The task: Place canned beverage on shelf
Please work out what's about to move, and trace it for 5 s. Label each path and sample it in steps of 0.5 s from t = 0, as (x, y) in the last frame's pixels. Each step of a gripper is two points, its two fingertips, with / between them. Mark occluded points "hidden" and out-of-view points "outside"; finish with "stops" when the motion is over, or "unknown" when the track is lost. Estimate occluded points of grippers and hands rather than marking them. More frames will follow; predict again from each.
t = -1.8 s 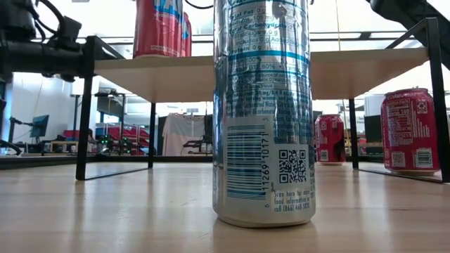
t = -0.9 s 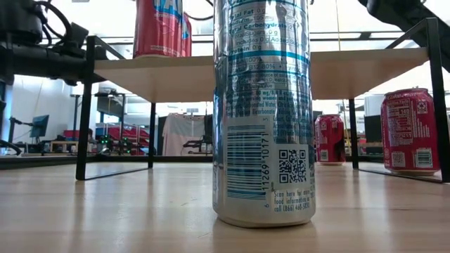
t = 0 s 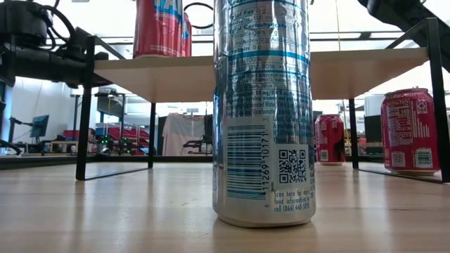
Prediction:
robot's right gripper: (243, 92)/(249, 94) (230, 94)/(244, 100) (233, 94)/(248, 101) (233, 106)/(249, 113) (231, 104)/(247, 112) (223, 109)/(239, 115) (223, 105)/(238, 111) (229, 110)/(244, 114) (229, 116)/(244, 119) (230, 119)/(245, 122) (230, 124)/(245, 126)

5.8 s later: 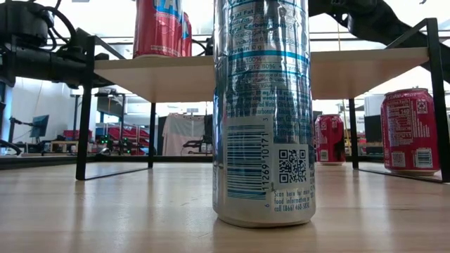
robot's right gripper: (228, 121)/(240, 123) (238, 102)/(250, 105) (253, 57)/(265, 64) outside/(271, 17) outside/(268, 7) outside/(266, 9) outside/(267, 18) outside/(268, 20) outside/(267, 19) outside/(263, 15) outside/(261, 18)

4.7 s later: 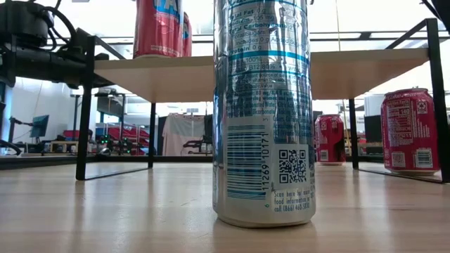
robot's right gripper: outside/(263, 17) outside/(262, 21) outside/(258, 17) outside/(255, 8) outside outside outside/(256, 1) outside/(249, 3) outside/(248, 9) outside/(255, 17) outside/(254, 24)

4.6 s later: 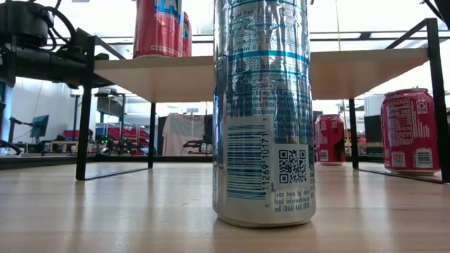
robot's right gripper: outside/(255, 18) outside/(254, 24) outside/(251, 12) outside/(246, 5) outside/(243, 6) outside/(239, 9) outside/(254, 4) outside outside outside outside

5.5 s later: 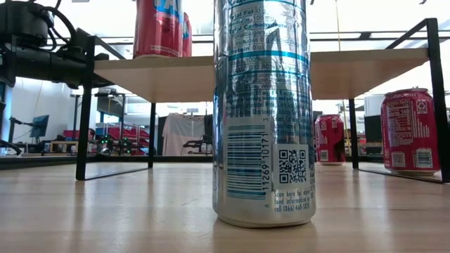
robot's right gripper: outside outside/(261, 20) (220, 11)/(260, 30) (223, 21)/(263, 38) (226, 27)/(267, 41) (225, 31)/(275, 52) (217, 13)/(268, 33) (227, 30)/(276, 47) (221, 25)/(267, 40) (220, 27)/(262, 44) (220, 30)/(252, 43)

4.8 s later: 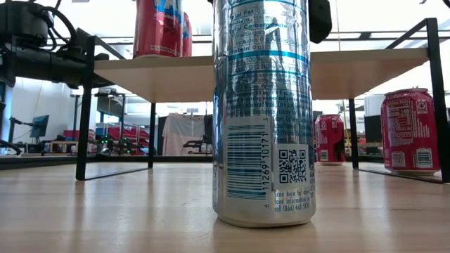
dark red beverage can: hidden (228, 37) (228, 37) (228, 38) (226, 42) (226, 43) (226, 46) hidden hidden hidden hidden
robot's right gripper: (219, 29)/(255, 43) (216, 26)/(251, 38) (206, 22)/(253, 37) (206, 28)/(251, 41) (205, 37)/(249, 49) (205, 39)/(249, 51) (206, 42)/(249, 53) (211, 44)/(245, 53) (211, 47)/(244, 53) stops

